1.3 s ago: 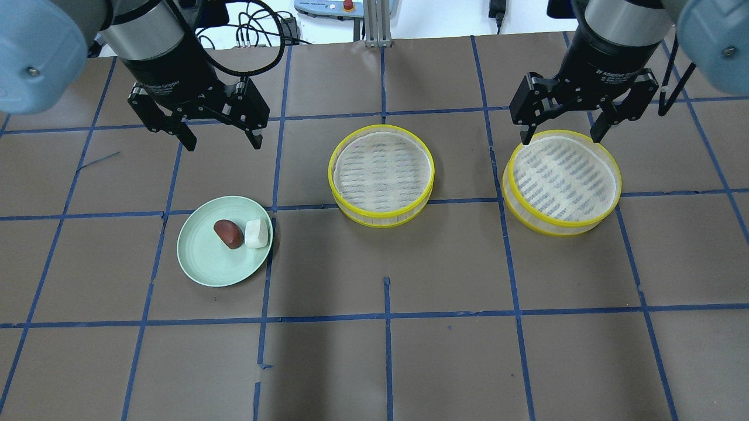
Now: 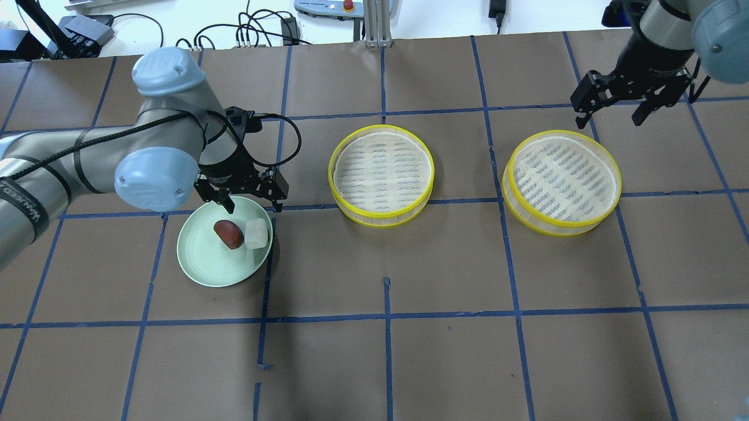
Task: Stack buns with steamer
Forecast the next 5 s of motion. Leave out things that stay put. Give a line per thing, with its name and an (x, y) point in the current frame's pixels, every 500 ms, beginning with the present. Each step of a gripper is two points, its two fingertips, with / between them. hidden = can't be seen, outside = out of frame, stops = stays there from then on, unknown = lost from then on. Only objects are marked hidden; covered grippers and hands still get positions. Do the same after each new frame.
white bun: (256, 233) (256, 233) (256, 233) (256, 233) (251, 219) (295, 187) (355, 161) (389, 160) (393, 155) hidden hidden
yellow-rimmed steamer basket: (562, 182) (562, 182) (562, 182) (562, 182) (562, 182) (565, 175) (569, 163) (552, 147) (510, 132) (443, 134) (391, 147)
robot's left gripper: (235, 210)/(279, 208) (246, 219)/(285, 218) (246, 224)/(273, 223) (253, 226)/(262, 226) (242, 214)/(244, 214) (290, 178)/(291, 177) (339, 156)/(344, 149) (323, 170)/(349, 140) (248, 200)/(288, 189) (204, 228)/(244, 224) (216, 234)/(234, 232)
robot's right gripper: (579, 125)/(631, 122) (596, 145)/(641, 142) (592, 159)/(634, 156) (591, 172)/(630, 169) (600, 180)/(625, 179) (614, 172)/(618, 172) (619, 160)/(623, 160) (611, 147)/(615, 147) (541, 132)/(545, 132) (471, 146)/(475, 147) (441, 160)/(445, 161)

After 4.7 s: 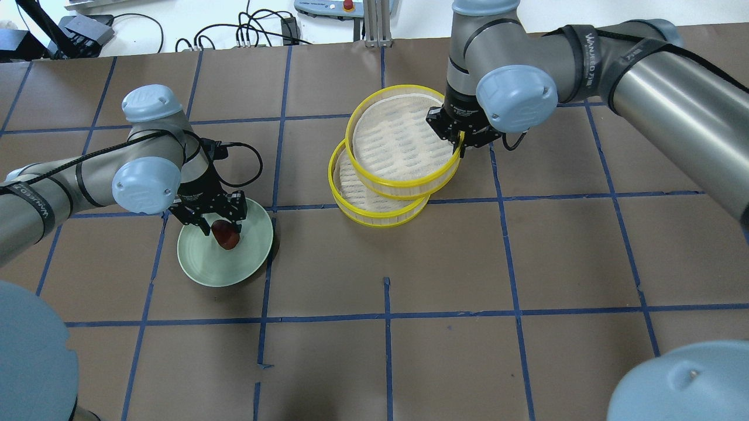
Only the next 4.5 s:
brown bun: (226, 234) (221, 234) (240, 227) (279, 208) (315, 166) (352, 126) (360, 164) (411, 156) (401, 156) (401, 156)
yellow-rimmed steamer basket: (403, 141) (383, 151) (377, 157) stops
robot's left gripper: (206, 233)/(242, 229) (219, 231)/(226, 230) (239, 225)/(245, 222) (292, 197)/(295, 192) (320, 158)/(322, 152) (354, 127)/(355, 120) (351, 146)/(354, 123) (335, 161)/(345, 115) (259, 179)/(292, 152) (201, 144)/(252, 140)
robot's right gripper: (457, 153)/(461, 154) (432, 164)/(435, 165) (428, 169)/(431, 170) (429, 171)/(433, 172) (425, 169)/(438, 173) (439, 141)/(480, 149) (505, 120)/(560, 126) (522, 123)/(586, 125) (523, 123)/(587, 125) (526, 118)/(593, 120)

